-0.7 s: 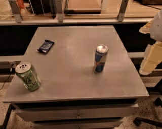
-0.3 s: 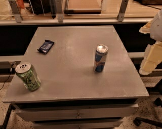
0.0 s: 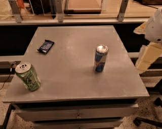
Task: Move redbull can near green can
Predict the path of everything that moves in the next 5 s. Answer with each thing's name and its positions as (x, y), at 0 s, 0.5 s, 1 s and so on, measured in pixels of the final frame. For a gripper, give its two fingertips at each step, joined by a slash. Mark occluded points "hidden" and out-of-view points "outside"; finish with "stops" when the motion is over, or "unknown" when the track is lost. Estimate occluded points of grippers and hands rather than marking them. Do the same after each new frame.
blue and silver Red Bull can: (101, 58) (101, 58) (101, 58) (101, 58) (100, 57) (100, 57) (95, 55) (88, 52) (71, 53) (54, 55) (45, 58)
robot gripper with yellow fingers: (138, 72)/(134, 31) (117, 67)/(115, 32) (109, 66)/(107, 32) (107, 65)/(104, 34) (104, 62)/(101, 38) (101, 59)/(99, 42) (95, 56)/(93, 41) (87, 53)/(85, 38) (70, 53)/(67, 39) (53, 55)/(48, 41) (44, 58)/(38, 45)

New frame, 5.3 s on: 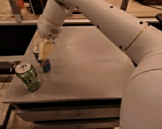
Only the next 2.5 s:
robot gripper with yellow fingers: (41, 59)/(34, 45) (41, 59)/(34, 46) (40, 59)/(33, 46) (39, 60)/(32, 45) (44, 62)/(32, 42) (51, 64)/(33, 38)

